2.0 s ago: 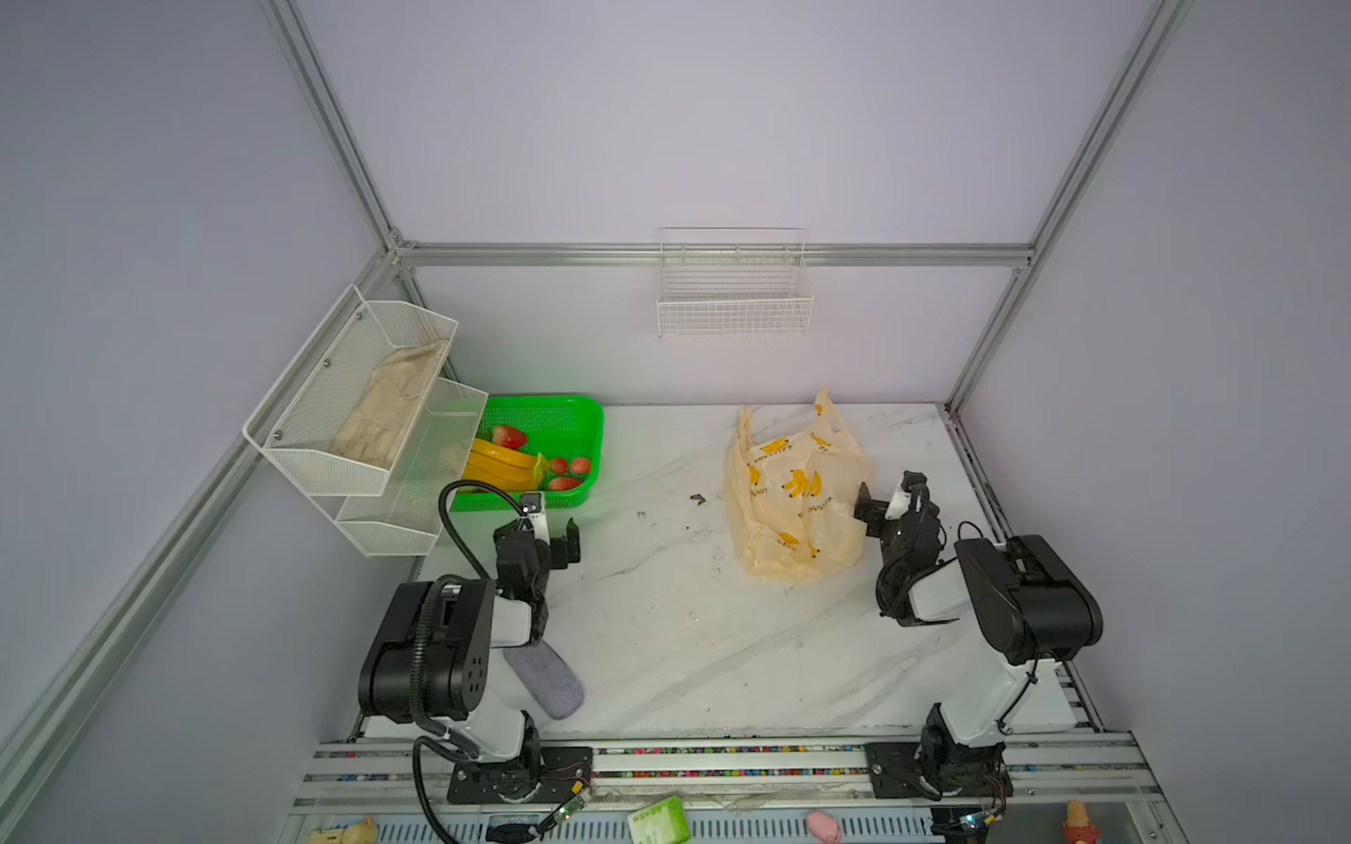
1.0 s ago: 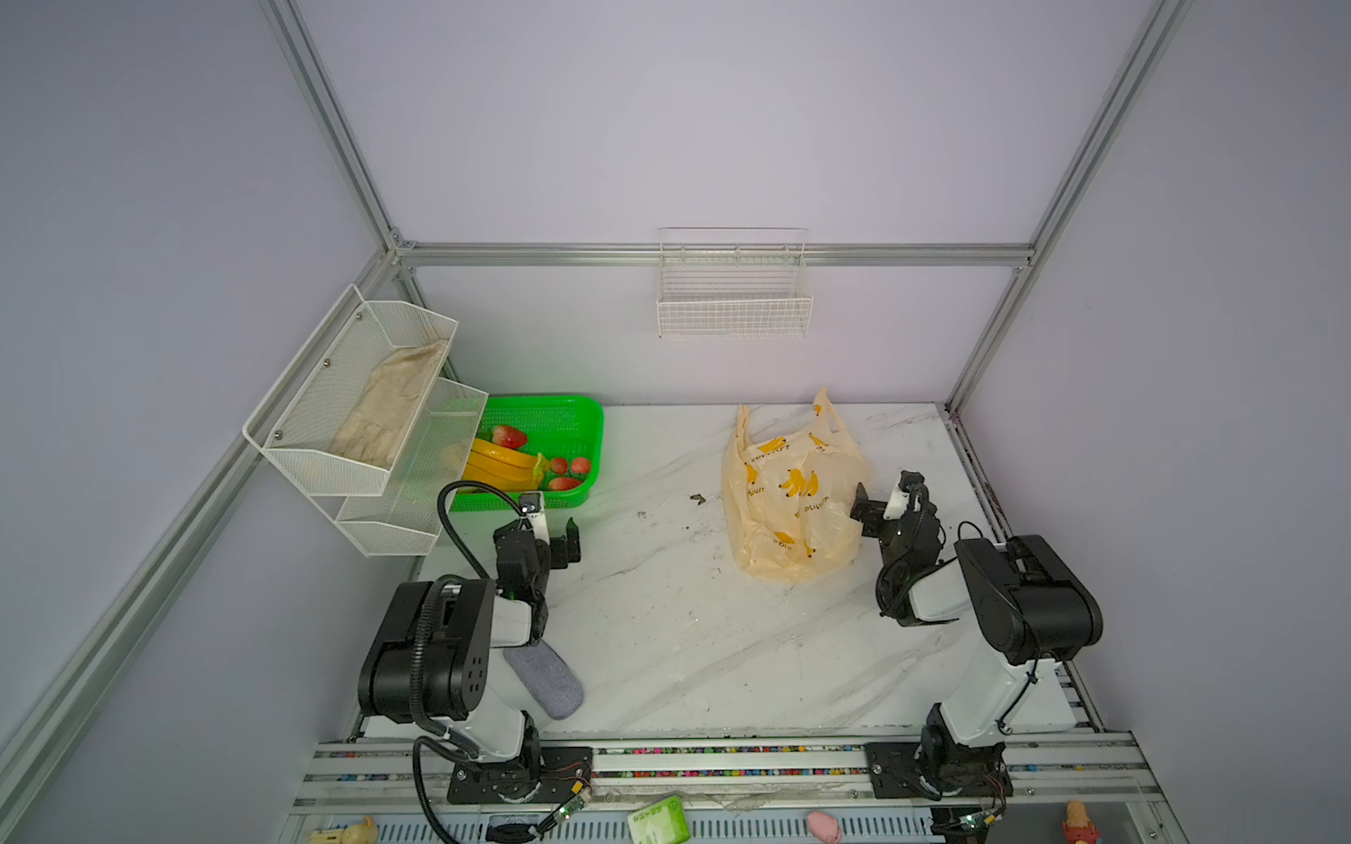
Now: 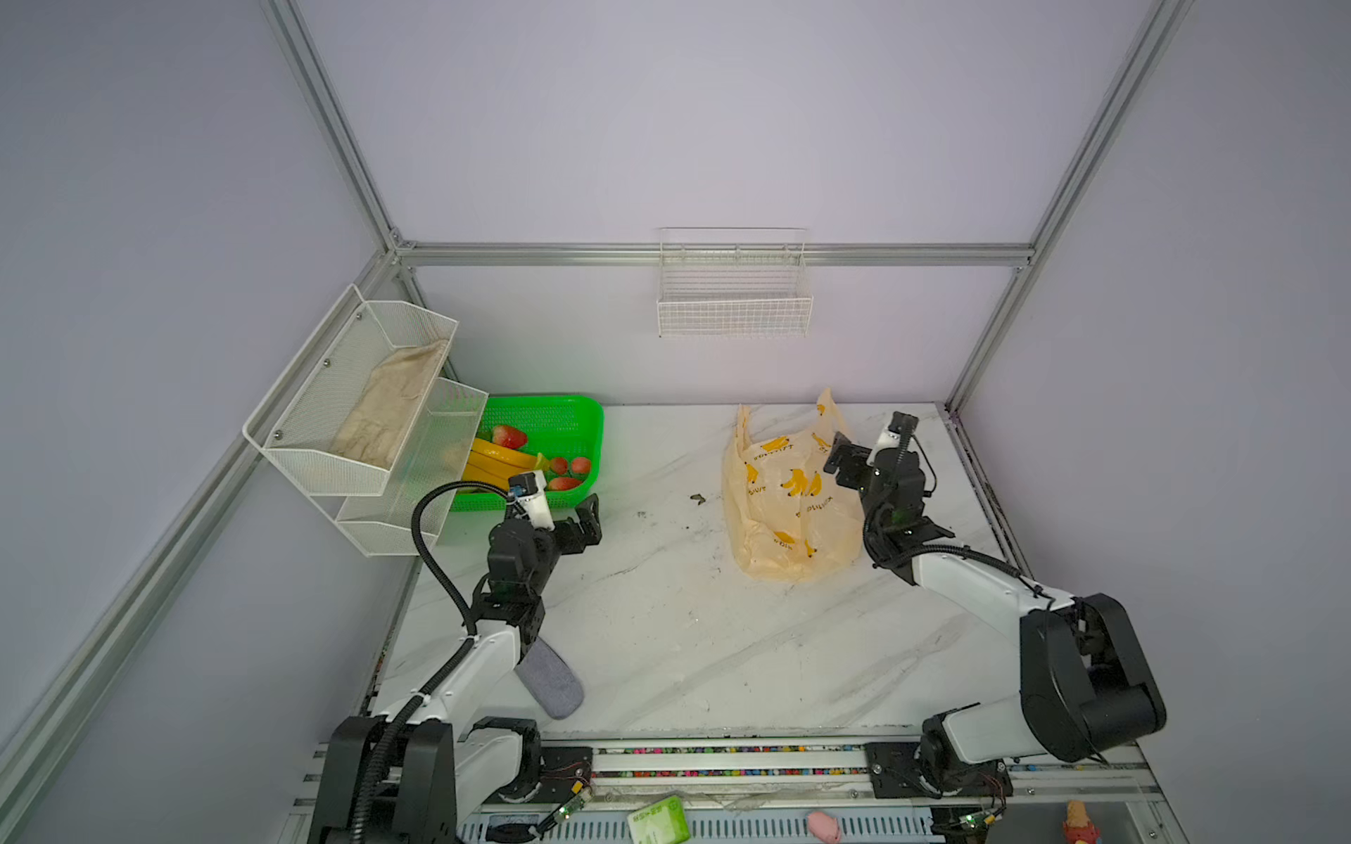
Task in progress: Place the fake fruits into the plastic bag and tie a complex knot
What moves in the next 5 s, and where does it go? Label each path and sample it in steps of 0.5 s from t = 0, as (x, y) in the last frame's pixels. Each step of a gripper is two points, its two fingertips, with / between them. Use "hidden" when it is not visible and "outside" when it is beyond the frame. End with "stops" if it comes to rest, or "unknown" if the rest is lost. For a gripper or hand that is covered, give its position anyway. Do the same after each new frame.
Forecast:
banana-print plastic bag: (796, 494) (797, 500) (795, 488) (755, 525) (747, 536) (747, 522) (761, 504) stops
robot's left gripper: (545, 503)/(594, 497) (593, 495)/(637, 490) (609, 491)/(651, 484) (656, 490)/(699, 501) (678, 500)/(717, 514) (721, 502)/(722, 502) (750, 469)/(751, 469) (713, 511)/(748, 510) (610, 506)/(654, 497) (607, 513)/(653, 507) (676, 493)/(724, 527)
robot's right gripper: (841, 435)/(890, 448) (809, 462)/(836, 464) (807, 444)/(808, 444) (748, 471)/(748, 471) (745, 481)/(746, 480) (740, 465)/(740, 465) (780, 430)/(809, 424) (784, 473)/(823, 466) (721, 527)/(766, 504) (764, 500)/(765, 500) (782, 488)/(784, 488)

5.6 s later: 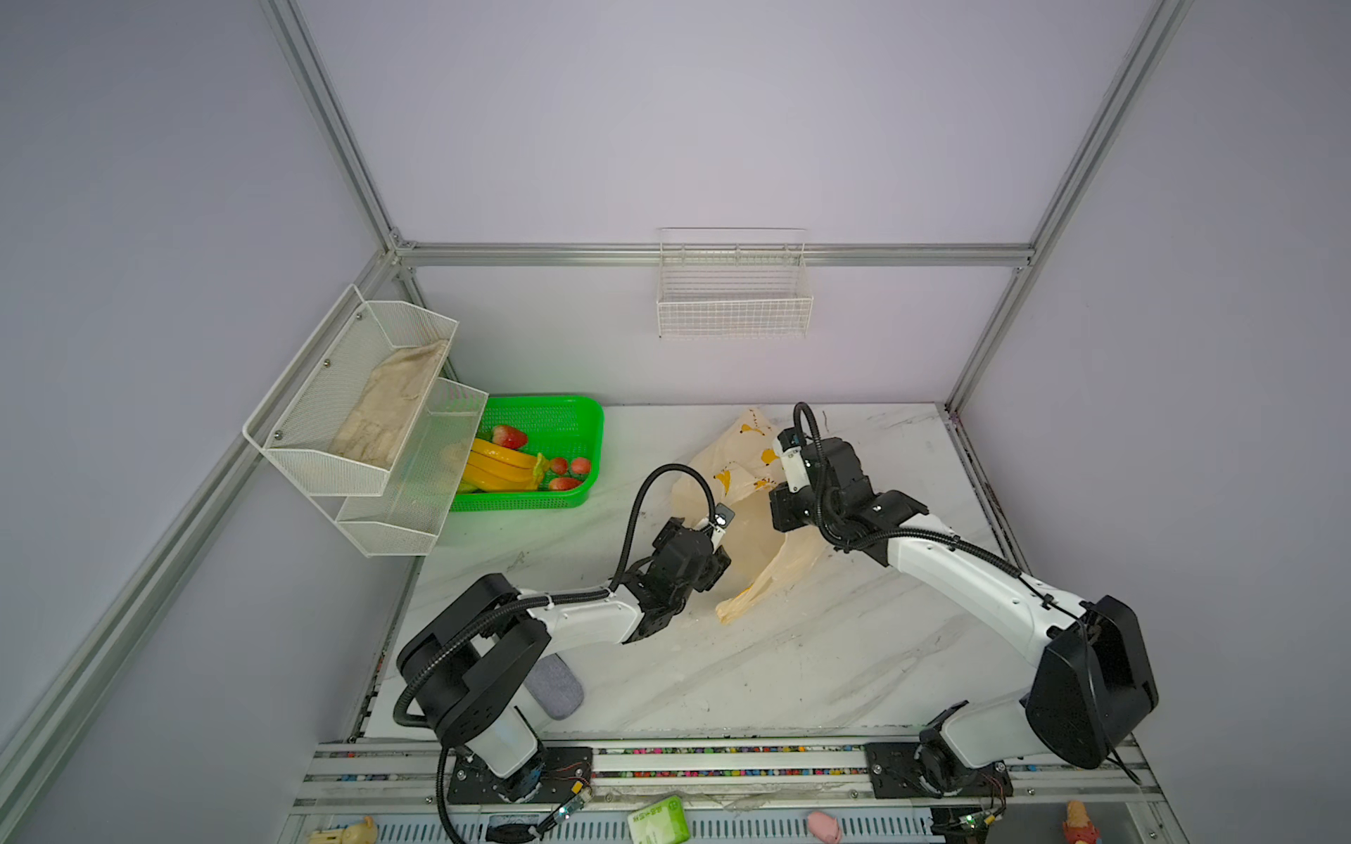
banana-print plastic bag: (760, 511) (774, 505) (775, 487) (761, 512) (743, 503) (743, 504) (747, 511) (745, 509) (775, 490) (783, 521) (783, 521)
robot's left gripper: (686, 520)/(718, 546) (713, 527)/(714, 527) (741, 511)/(742, 512) (721, 502)/(722, 502) (691, 468)/(695, 470) (618, 442)/(671, 452) (614, 549)/(656, 541) (678, 548)/(704, 542) (698, 568)/(700, 568) (692, 551)/(720, 562) (706, 520)/(736, 541)
robot's right gripper: (772, 494)/(774, 494) (795, 476)/(796, 476) (785, 461)/(807, 449) (742, 475)/(762, 457) (751, 473)/(752, 473) (764, 474)/(765, 474) (762, 472)/(763, 473) (763, 461)/(764, 462) (817, 429)/(819, 429) (794, 469)/(795, 469) (790, 471)/(792, 471)

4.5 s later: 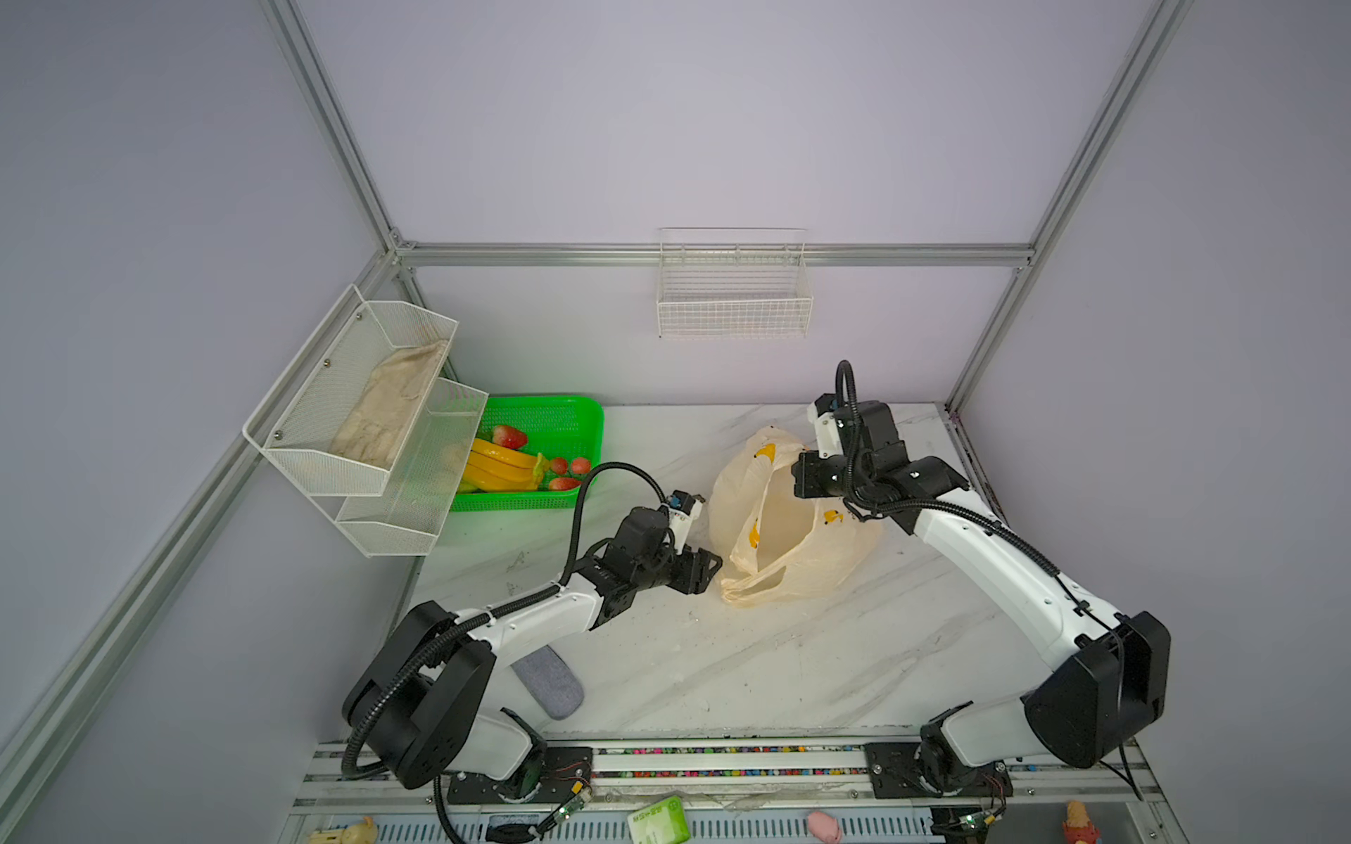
green plastic basket: (519, 449) (519, 449) (519, 449) (519, 449) (519, 449) (519, 449) (519, 449) (519, 449) (542, 454) (587, 462) (589, 460)
yellow banana bunch: (500, 466) (500, 466) (500, 466) (500, 466) (500, 466) (500, 466) (500, 466) (500, 466) (533, 469) (597, 476) (593, 479)
red strawberry: (509, 437) (509, 437) (509, 437) (509, 437) (509, 437) (509, 437) (509, 437) (509, 437) (530, 441) (572, 449) hidden
robot's left gripper: (692, 551)/(720, 562) (706, 520)/(736, 541) (693, 513)/(736, 536) (715, 522)/(738, 535) (693, 490)/(694, 491) (675, 512)/(700, 516) (617, 465)/(665, 469) (573, 469)/(618, 465) (634, 472)/(673, 469) (641, 439)/(684, 441) (622, 466)/(654, 468)
robot's right gripper: (794, 469)/(795, 469) (790, 471)/(792, 471) (789, 473)/(790, 473) (792, 475)/(793, 475) (820, 476)/(821, 475) (792, 502)/(793, 502) (781, 488)/(782, 488) (777, 488)/(778, 488) (807, 491)/(808, 491) stops

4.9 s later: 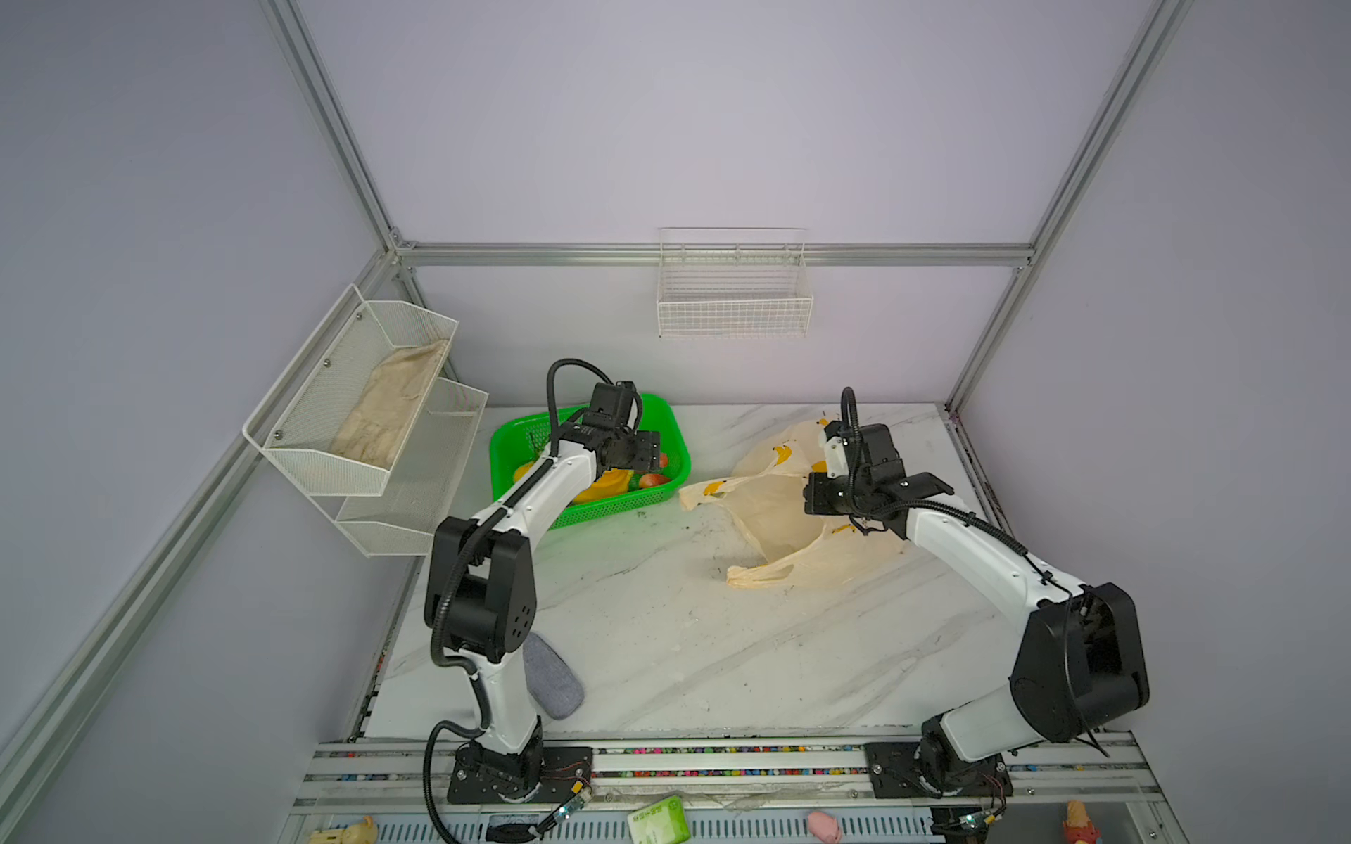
yellow banana bunch: (593, 479) (593, 479) (593, 477) (627, 459) (672, 582) (715, 559) (716, 524) (699, 515) (705, 520) (723, 532) (738, 539)
robot's left gripper: (620, 449)/(657, 451) (627, 465)/(644, 467) (631, 461)/(635, 461) (636, 441)/(641, 442) (683, 576)/(686, 577) (730, 546)/(732, 547) (706, 498)/(708, 498) (685, 492)/(686, 491) (665, 490)/(666, 488) (682, 504)/(683, 503) (740, 508)/(741, 507)

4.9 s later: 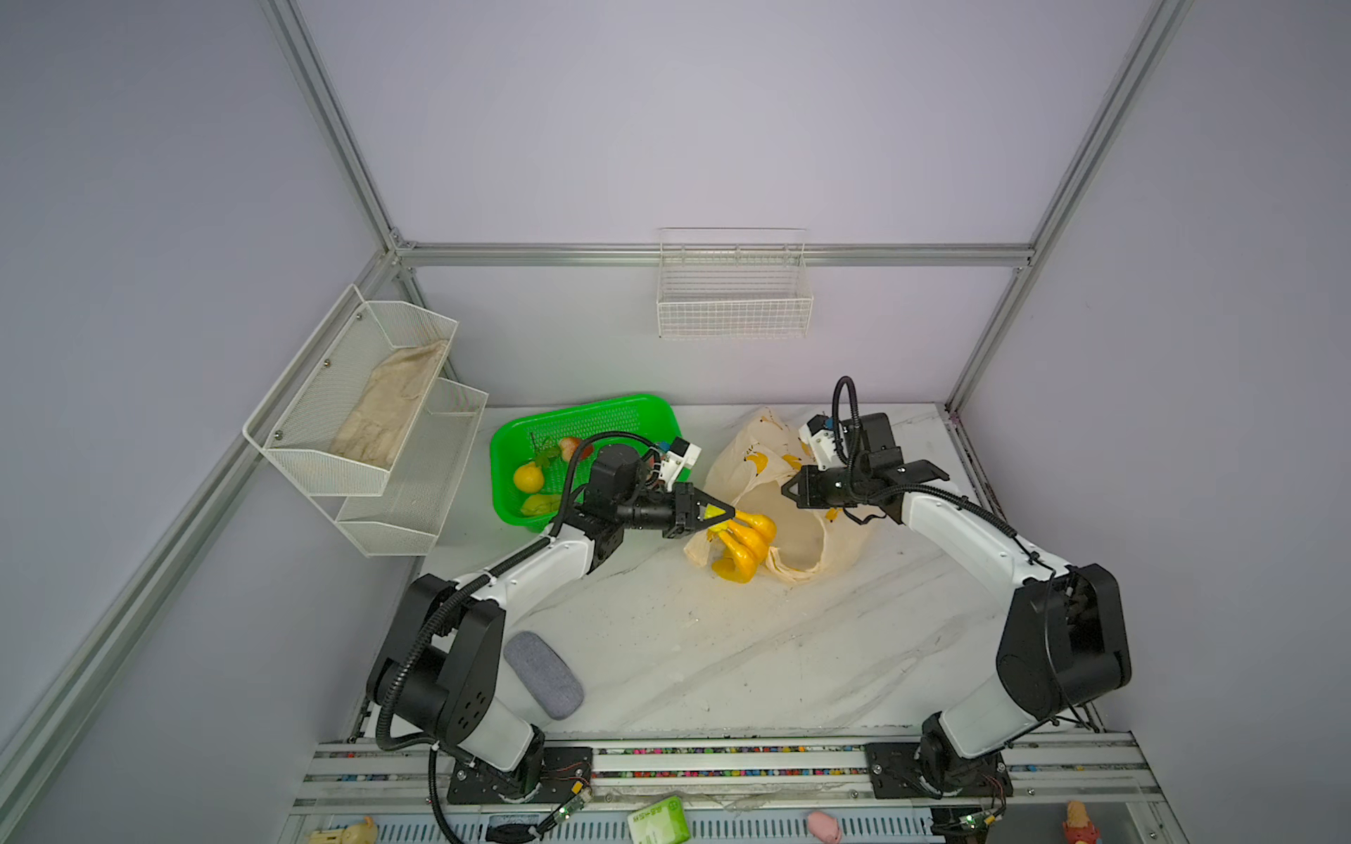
yellow banana bunch: (737, 542) (743, 527) (754, 516) (764, 509) (769, 504) (771, 503) (774, 502) stops
robot's left gripper: (732, 513)/(733, 512) (759, 490)/(761, 489) (757, 493)/(759, 495) (763, 501)/(776, 512) (707, 479)/(737, 498) (664, 533)/(686, 526) (695, 545)/(718, 535) (720, 536)/(730, 531) (746, 504)/(746, 504) (732, 510)/(735, 509) (613, 478)/(640, 470)
robot's right gripper: (784, 489)/(784, 489) (780, 488)/(781, 488) (770, 492)/(771, 493) (769, 482)/(770, 482) (790, 477)/(791, 478) (792, 475)/(793, 475) (792, 476)/(792, 477) (791, 478)/(792, 478) (842, 445)/(843, 445) (839, 448)/(840, 448) (816, 456)/(817, 457)

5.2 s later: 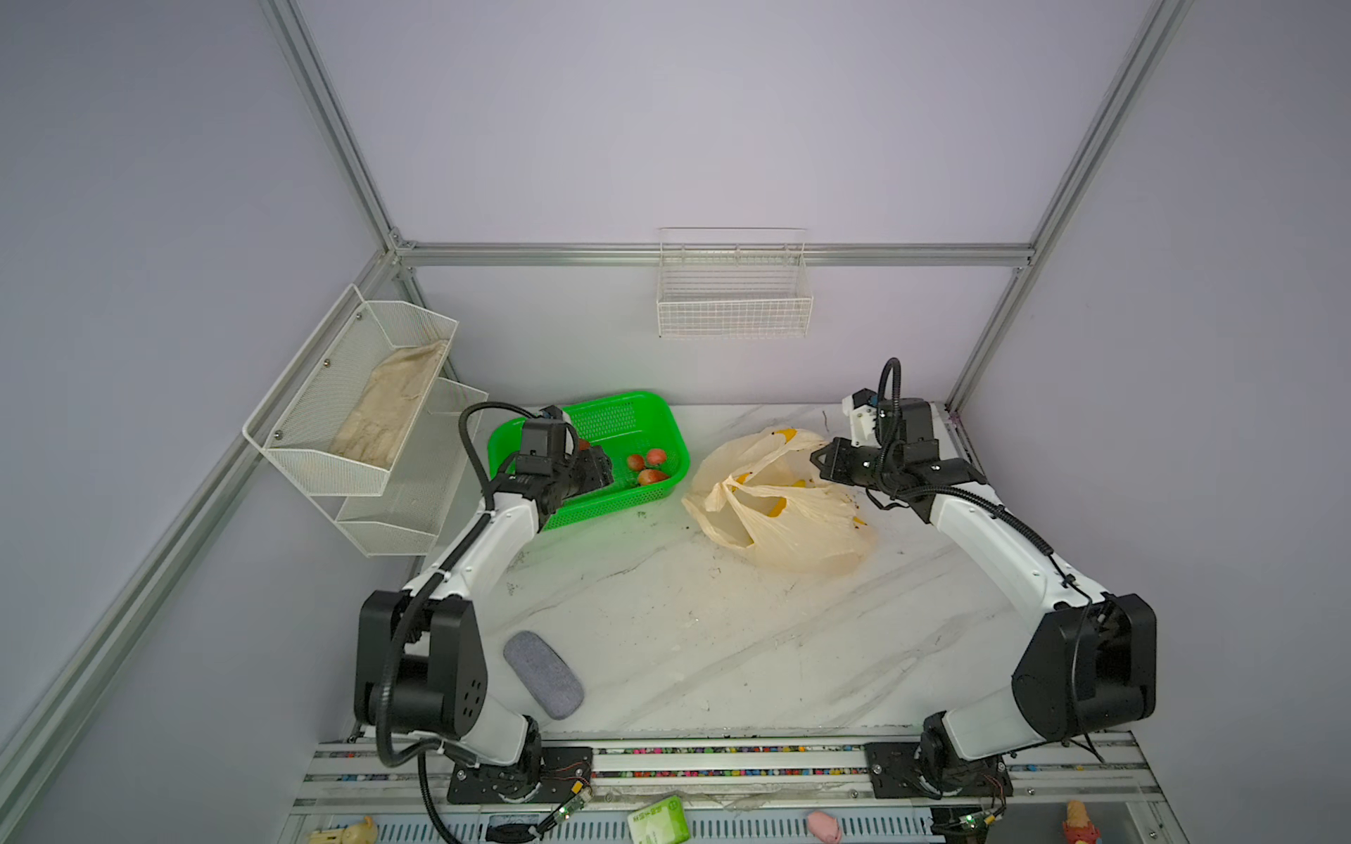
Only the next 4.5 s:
yellow lemon with leaves: hidden hidden (533, 471) (540, 474) (540, 465) (602, 466) (663, 497) (695, 524) (710, 559) (715, 582)
robot's left gripper: (576, 473)/(609, 463) (521, 465)/(559, 461) (516, 476)/(551, 474) (526, 476)/(554, 474) (527, 467)/(553, 464) (578, 438)/(605, 432) (703, 526)/(725, 525) (711, 525)/(729, 521) (712, 566)/(729, 562) (703, 582)/(723, 579)

